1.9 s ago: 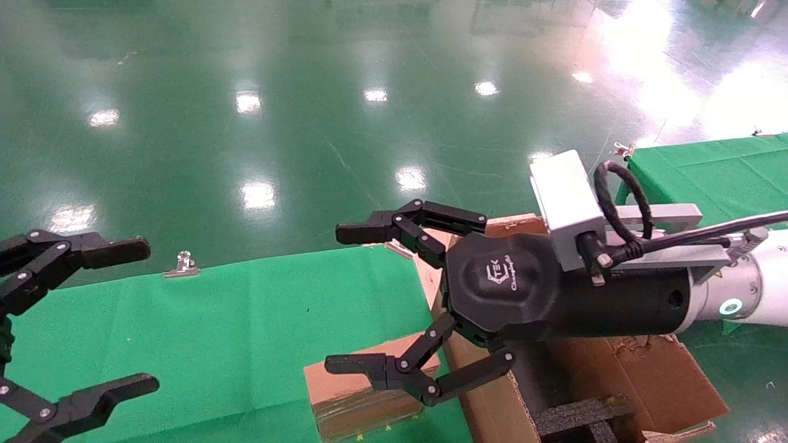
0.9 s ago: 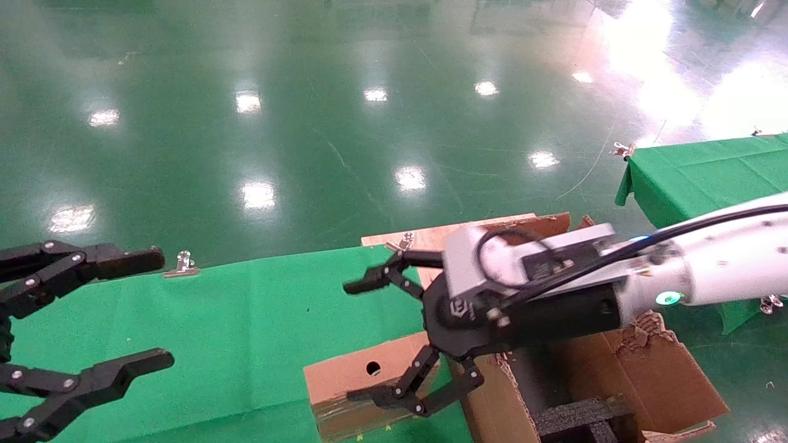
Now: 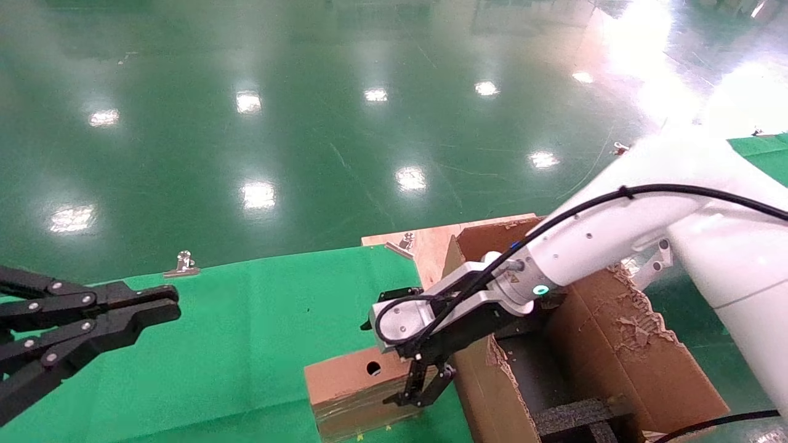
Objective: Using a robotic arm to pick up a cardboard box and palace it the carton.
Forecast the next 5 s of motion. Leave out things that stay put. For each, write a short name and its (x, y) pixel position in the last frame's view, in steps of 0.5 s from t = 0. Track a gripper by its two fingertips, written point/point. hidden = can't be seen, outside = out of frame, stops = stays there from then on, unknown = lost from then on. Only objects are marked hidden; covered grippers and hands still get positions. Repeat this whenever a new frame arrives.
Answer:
small cardboard box: (371, 386) (371, 386) (371, 386) (369, 378) (360, 320) (373, 245) (463, 227) (599, 248) (629, 256) (623, 252) (621, 264)
robot's left gripper: (82, 340)/(81, 320) (82, 333)/(82, 326) (81, 341)/(80, 318) (72, 370)/(69, 297) (54, 399)/(51, 281) (46, 409)/(45, 277) stops
robot's right gripper: (380, 399)/(362, 339) (387, 395)/(364, 340) (387, 393)/(365, 343) (379, 386)/(364, 353) (369, 336)/(362, 321) (382, 225)/(377, 212) (459, 213)/(455, 200) (599, 233)/(597, 221) (640, 259)/(638, 248) (619, 236)/(623, 229) (628, 255)/(634, 251)

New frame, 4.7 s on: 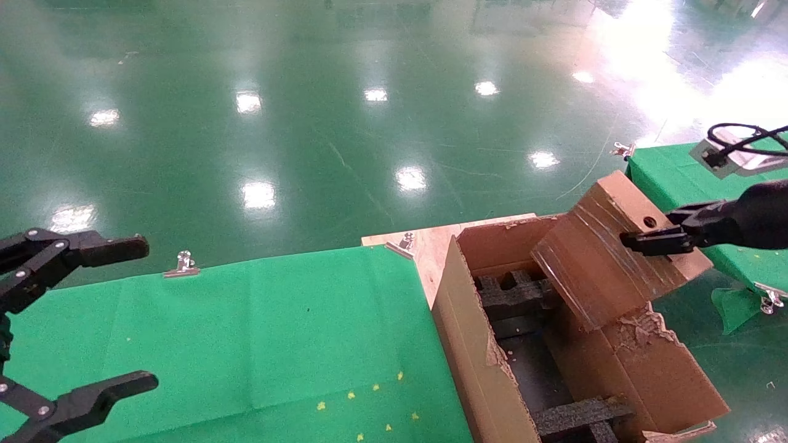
small cardboard box: (621, 251) (621, 273) (619, 290) (611, 302) (604, 313) (594, 325) (585, 333) (581, 338) (579, 338) (581, 340) (571, 356)
robot's right gripper: (623, 239)/(628, 234) (629, 261)/(635, 258) (639, 277)/(645, 275) (632, 293)/(639, 291) (614, 301)/(620, 299) (593, 311)/(599, 309) (580, 326)/(586, 324) (572, 335)/(577, 333) (570, 335)/(576, 332) (570, 317)/(587, 310) (541, 252)/(569, 237)

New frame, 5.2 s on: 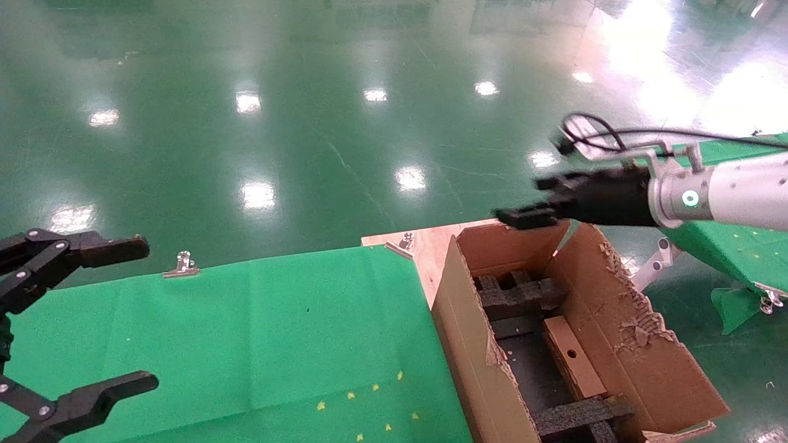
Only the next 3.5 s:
robot's right gripper: (503, 230)/(532, 210) (423, 228)/(448, 203) (397, 238)/(420, 208) (357, 262)/(377, 215) (333, 292)/(348, 224) (331, 329)/(340, 237) (340, 352)/(346, 246) (340, 352)/(345, 246)

